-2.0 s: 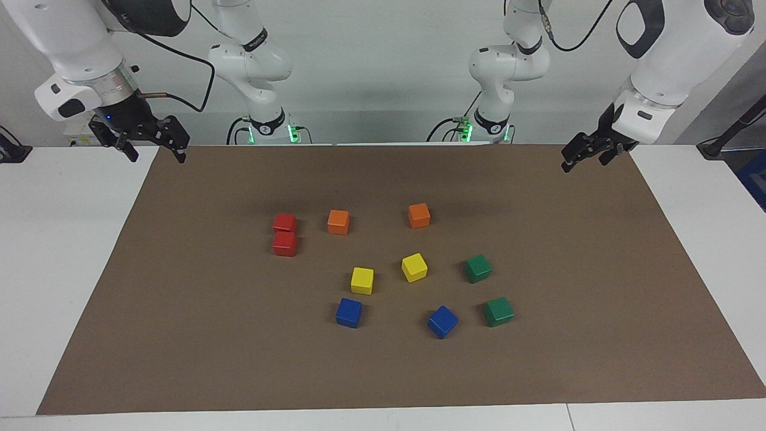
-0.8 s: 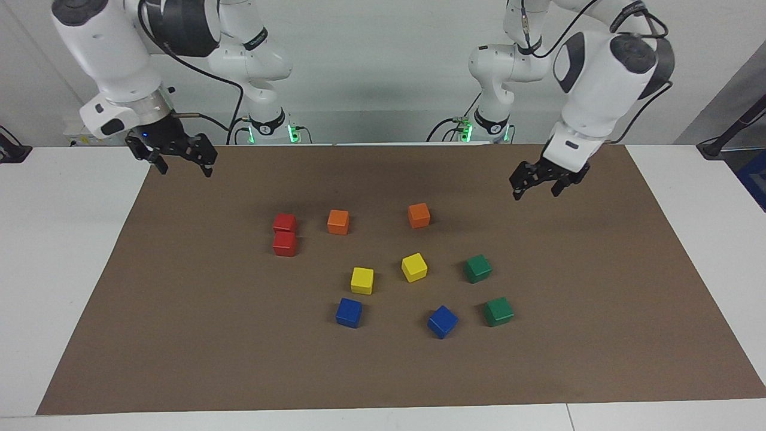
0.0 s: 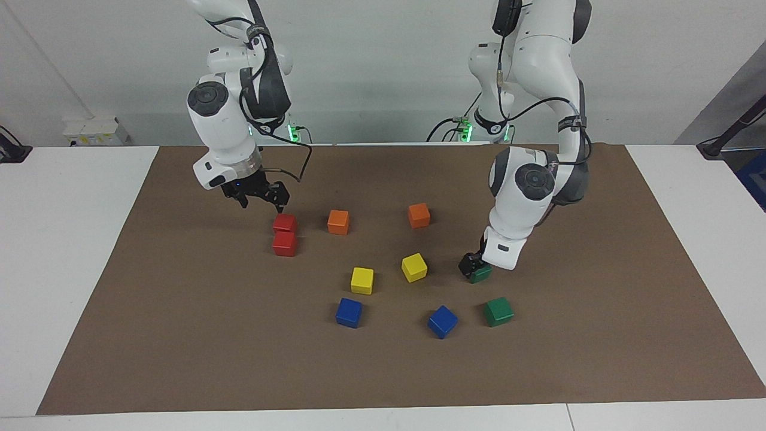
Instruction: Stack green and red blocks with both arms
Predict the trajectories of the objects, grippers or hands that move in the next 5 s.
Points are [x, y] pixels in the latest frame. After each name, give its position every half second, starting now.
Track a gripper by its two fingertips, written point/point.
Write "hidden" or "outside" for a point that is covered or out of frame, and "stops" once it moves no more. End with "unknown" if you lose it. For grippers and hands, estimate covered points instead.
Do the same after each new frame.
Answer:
red block: [285, 224] [285, 224] [285, 224] [285, 224] [285, 224] [284, 223] [244, 215] [186, 223] [185, 239] [191, 241] [194, 244]
green block: [478, 268] [478, 268] [478, 268] [483, 269] [520, 268] [597, 256] stops
robot's left gripper: [470, 276]/[498, 265] [468, 279]/[494, 266] [467, 282]/[488, 270] [470, 280]/[484, 272] [513, 275]/[529, 269] [585, 262]/[602, 259] [589, 266]/[606, 264] [585, 267]/[610, 263] [569, 266]/[602, 260] [491, 296]/[522, 286] [491, 317]/[521, 306]
robot's right gripper: [246, 206]/[279, 211] [256, 210]/[287, 217] [263, 215]/[293, 222] [267, 221]/[296, 227] [269, 223]/[297, 229] [280, 225]/[297, 228] [222, 207]/[241, 207] [174, 225]/[195, 223] [175, 238]/[195, 236] [184, 238]/[204, 236] [185, 243]/[205, 241]

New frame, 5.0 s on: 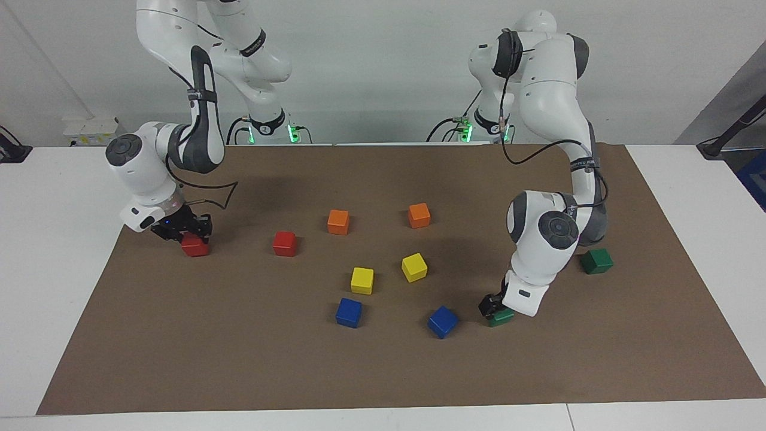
red block: [285, 244] [285, 244] [285, 244] [285, 244] [285, 244] [285, 244] [285, 244] [285, 244] [280, 239] [245, 226] [204, 225]
green block: [499, 311] [500, 312] [516, 305] [600, 264] [615, 250] [611, 250] stops
robot's left gripper: [490, 318]/[520, 307] [489, 320]/[506, 314] [506, 312]/[524, 305] [601, 260]/[621, 257] [593, 257]/[611, 256] [596, 253]/[614, 252] [599, 256]/[618, 256] [599, 259]/[618, 259] [597, 257]/[615, 257] [590, 255]/[619, 255] [594, 252]/[627, 253]
robot's right gripper: [185, 244]/[205, 242] [181, 244]/[210, 241] [168, 220]/[204, 217] [232, 215]/[267, 219] [250, 223]/[282, 231] [265, 230]/[296, 237] [269, 236]/[298, 242] [272, 241]/[297, 246] [272, 237]/[290, 240] [219, 216]/[239, 217] [174, 214]/[195, 213]

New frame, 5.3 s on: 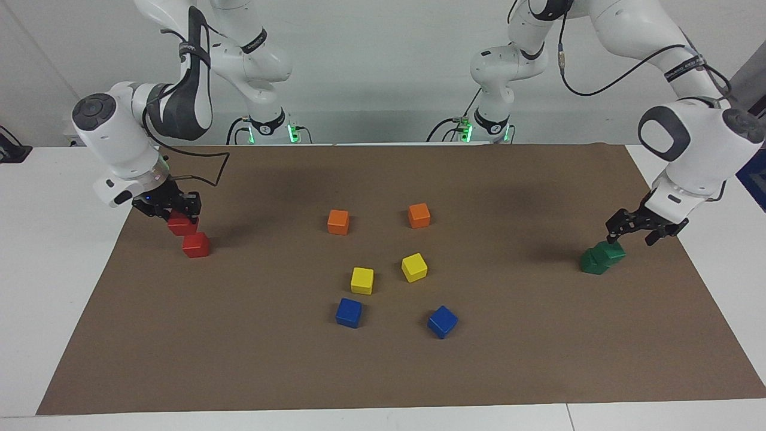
robot's left gripper: [612, 241]/[648, 242] [611, 217]/[646, 212] [599, 183]/[634, 178] [584, 173]/[620, 170] [585, 160]/[621, 157] stops
robot's right gripper: [172, 221]/[193, 220] [173, 230]/[193, 230] [175, 234]/[195, 233] [175, 233]/[195, 232] [178, 235]/[198, 233] [179, 235]/[199, 233] [179, 235]/[199, 233] [173, 235]/[202, 233] [169, 233]/[204, 230] [159, 203]/[199, 200] [142, 151]/[186, 149]

